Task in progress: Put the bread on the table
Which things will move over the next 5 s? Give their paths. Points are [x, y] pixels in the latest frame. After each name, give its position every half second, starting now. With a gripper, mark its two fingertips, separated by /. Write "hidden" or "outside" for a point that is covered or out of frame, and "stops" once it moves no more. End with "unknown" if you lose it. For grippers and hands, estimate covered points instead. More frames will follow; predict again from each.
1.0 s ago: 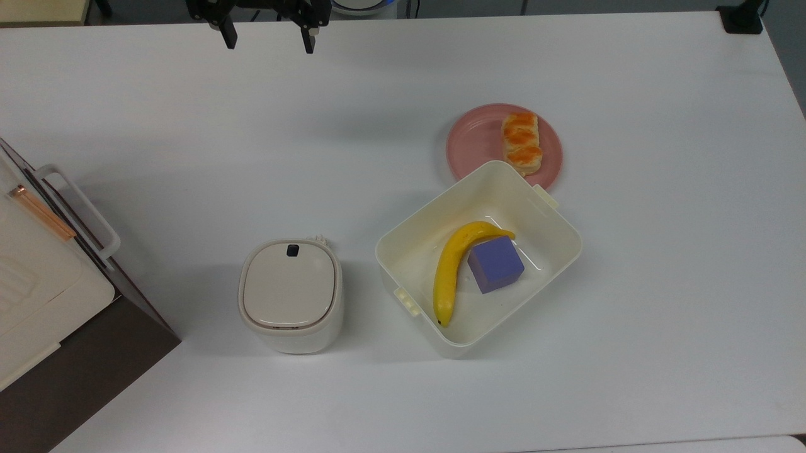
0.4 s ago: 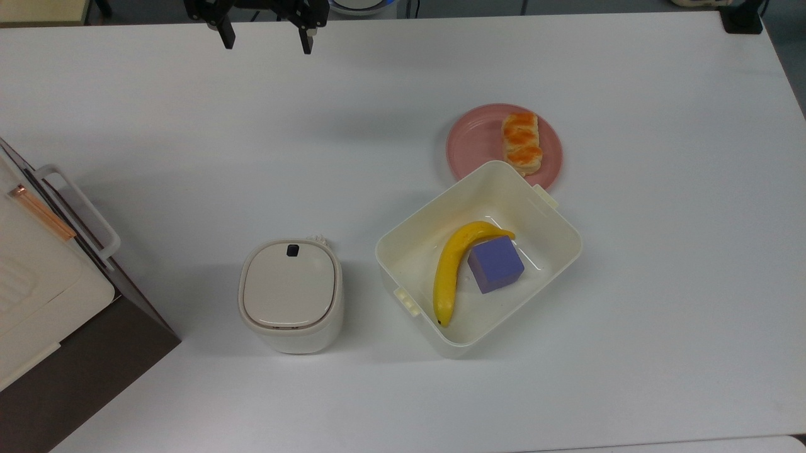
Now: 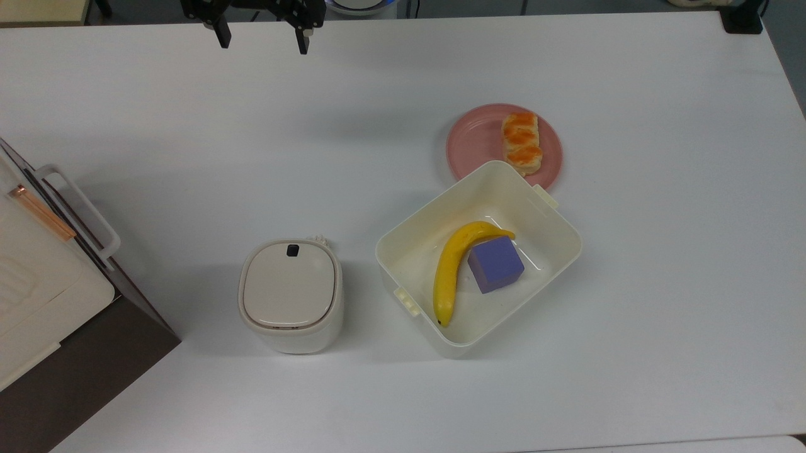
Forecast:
gripper: [230, 43]/[301, 49] [231, 45]/[301, 52] [225, 46]/[295, 53] [228, 47]/[298, 55] [239, 56]/[308, 62] [321, 70]/[384, 70] [407, 85]/[463, 91] [459, 90]/[513, 98] [485, 110]/[535, 120] [499, 125]/[547, 133] [500, 142]/[531, 147]

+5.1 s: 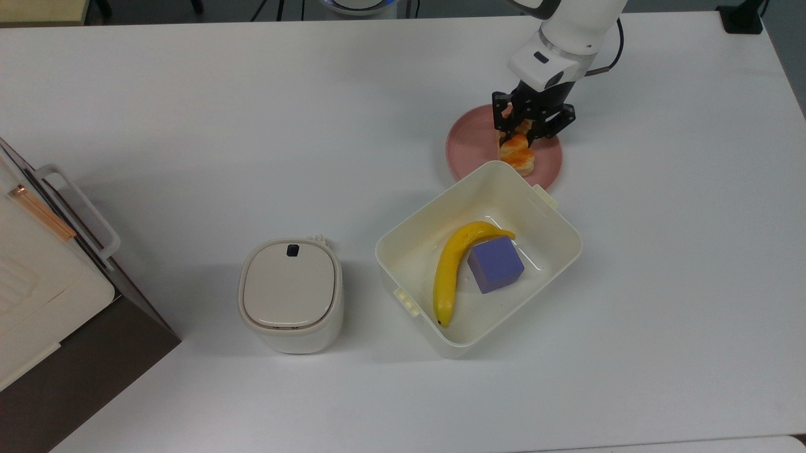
golden bread roll: [515, 141] [487, 128] [431, 106] [353, 133] [355, 142] [341, 144] stops
gripper: [503, 145]/[525, 149] [480, 126]/[487, 126] [424, 101]/[429, 100] [346, 130]/[352, 129] [344, 139]/[355, 137] [321, 131]/[371, 126] [300, 124]/[356, 124] [242, 94]/[310, 102] [214, 65]/[281, 75] [218, 64]/[283, 77] [233, 51]/[301, 63]

